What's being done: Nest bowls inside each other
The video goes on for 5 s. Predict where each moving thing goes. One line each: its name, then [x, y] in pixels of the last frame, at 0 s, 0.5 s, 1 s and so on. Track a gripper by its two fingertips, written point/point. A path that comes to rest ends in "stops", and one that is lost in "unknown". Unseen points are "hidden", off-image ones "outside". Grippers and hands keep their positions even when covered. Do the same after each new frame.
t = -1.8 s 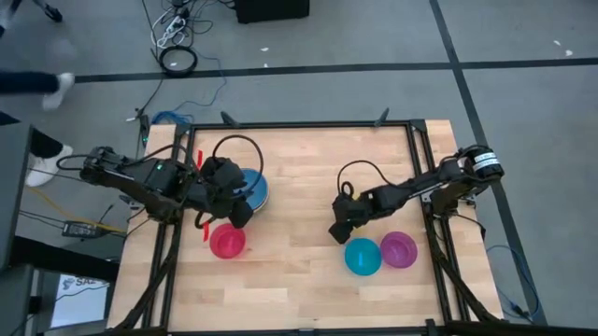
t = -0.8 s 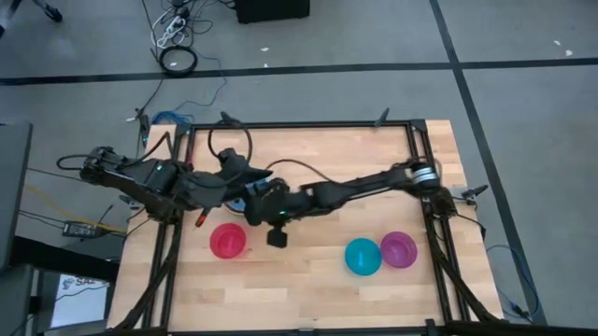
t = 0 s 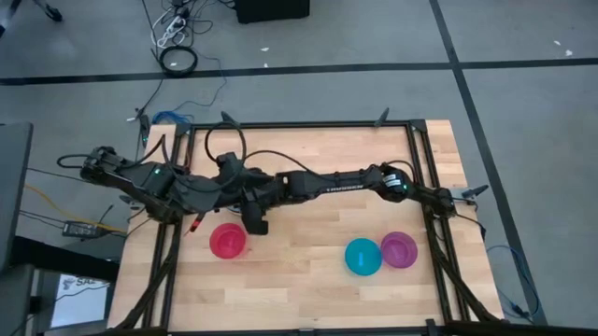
teal bowl: [363, 257] [363, 257] [363, 257] [363, 257] [363, 257] [359, 251] [305, 207] [263, 179] [240, 185] [242, 188] [243, 190]
robot's left gripper: [274, 178]/[279, 187] [274, 188]/[277, 197] [244, 214]/[248, 223] [238, 235]/[243, 244] [240, 238]/[245, 247] [240, 234]/[246, 242] [244, 226]/[250, 235] [244, 212]/[250, 221] [244, 210]/[250, 219] [245, 212]/[251, 221] [245, 222]/[251, 232]
robot's right gripper: [242, 208]/[242, 206] [270, 225]/[270, 218] [321, 253]/[320, 244] [349, 259]/[350, 250] [354, 280]/[356, 272] [346, 274]/[347, 269] [306, 229]/[306, 229] [258, 194]/[258, 194] [237, 203]/[237, 203] [244, 211]/[244, 205] [249, 210]/[249, 202]

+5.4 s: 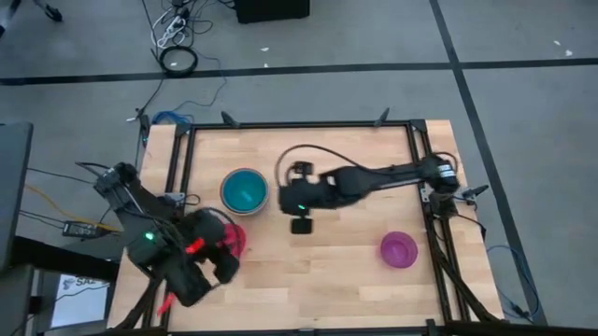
pinkish-red bowl: [227, 241] [227, 241] [227, 241] [227, 241] [227, 241] [227, 242] [228, 243] [233, 238] [242, 215] [245, 192] [243, 191]
robot's left gripper: [230, 237]/[237, 244] [222, 236]/[227, 239] [201, 240]/[205, 242] [209, 235]/[214, 238] [210, 234]/[214, 236] [212, 235]/[216, 237] [216, 235]/[217, 236] [218, 232]/[218, 232] [236, 199]/[236, 199] [226, 179]/[226, 179] [228, 183]/[232, 187]
robot's right gripper: [284, 202]/[285, 192] [322, 210]/[323, 200] [323, 212]/[324, 202] stops

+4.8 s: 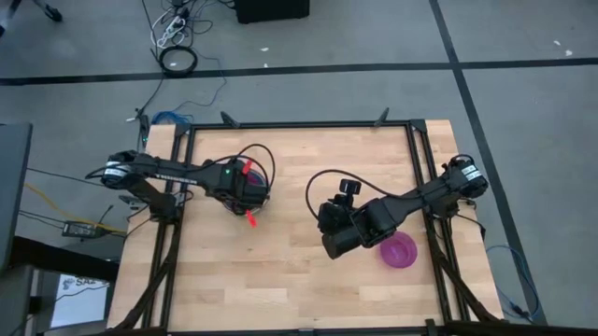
purple bowl: [398, 250] [398, 250] [398, 250] [398, 250] [389, 246] [344, 223] [299, 200] [261, 187] [248, 189] stops
robot's left gripper: [229, 181]/[231, 183] [229, 189]/[235, 195] [234, 209]/[240, 216] [232, 229]/[239, 235] [237, 221]/[244, 228] [239, 217]/[246, 224] [249, 204]/[256, 210] [250, 192]/[257, 198] [247, 184]/[255, 191] [247, 186]/[255, 193] [249, 195]/[257, 203]
robot's right gripper: [327, 210]/[329, 202] [333, 207]/[334, 198] [374, 205]/[379, 198] [381, 249]/[384, 242] [381, 263]/[386, 255] [376, 260]/[376, 260] [298, 221]/[298, 221] [256, 206]/[256, 206] [243, 207]/[243, 205] [245, 210]/[244, 200] [261, 224]/[260, 215]

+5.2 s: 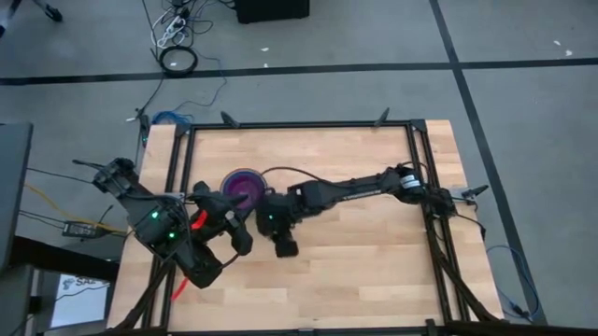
robot's left gripper: [249, 195]/[256, 203] [245, 178]/[254, 186] [213, 130]/[223, 138] [201, 101]/[212, 104] [179, 96]/[190, 97] [174, 113]/[184, 114] [192, 136]/[200, 137] [196, 144]/[204, 144] [178, 138]/[185, 138] [172, 139]/[178, 137] [192, 158]/[197, 156]
robot's right gripper: [269, 241]/[267, 231] [295, 276]/[286, 266] [376, 216]/[368, 201] [440, 154]/[434, 136] [438, 143]/[434, 127] [435, 155]/[432, 141] [412, 168]/[410, 156] [383, 167]/[383, 157] [373, 167]/[372, 158] [370, 171]/[370, 162] [370, 173]/[370, 163]

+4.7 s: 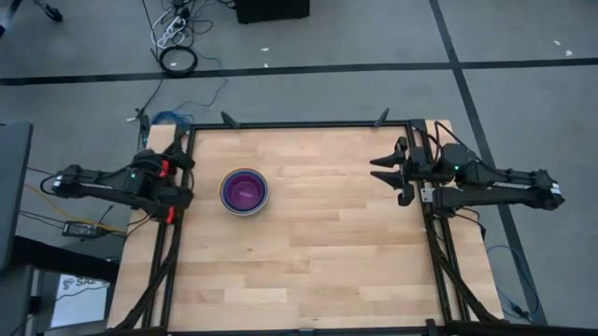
robot's left gripper: [175, 143]/[181, 142] [196, 160]/[202, 160] [182, 137]/[188, 137] [166, 127]/[172, 127] [175, 139]/[181, 139] [180, 145]/[185, 145] [163, 133]/[169, 132] [142, 128]/[149, 125] [143, 132]/[150, 129] [143, 135]/[148, 132] [165, 144]/[170, 141]
robot's right gripper: [370, 172]/[370, 163] [367, 177]/[367, 168] [392, 169]/[391, 159] [401, 178]/[398, 168] [396, 179]/[394, 170] [385, 182]/[383, 173] [385, 182]/[383, 173] [385, 182]/[383, 174] [390, 183]/[388, 174] [397, 183]/[394, 173] [381, 192]/[379, 183]

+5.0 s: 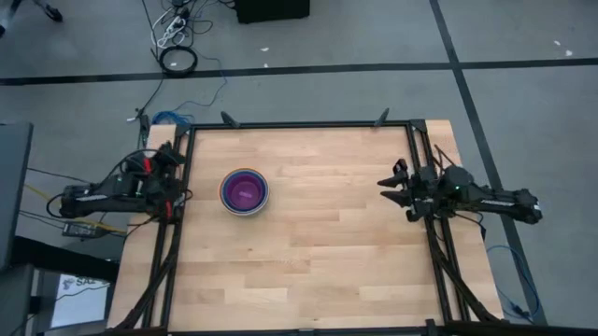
robot's left gripper: [165, 144]/[170, 141] [180, 149]/[187, 148] [185, 152]/[191, 150] [188, 148]/[190, 145] [194, 153]/[200, 152] [193, 151]/[201, 153] [237, 184]/[239, 191] [238, 205]/[235, 213] [239, 209]/[236, 217] [238, 216]/[234, 225] [238, 216]/[234, 225]
robot's right gripper: [381, 192]/[379, 183] [375, 201]/[373, 193] [373, 202]/[371, 194] [373, 202]/[371, 194] [373, 202]/[371, 194] [372, 200]/[371, 191] [370, 202]/[368, 194] [381, 221]/[376, 212] [384, 223]/[378, 215] [374, 209]/[371, 201] [374, 209]/[371, 200]

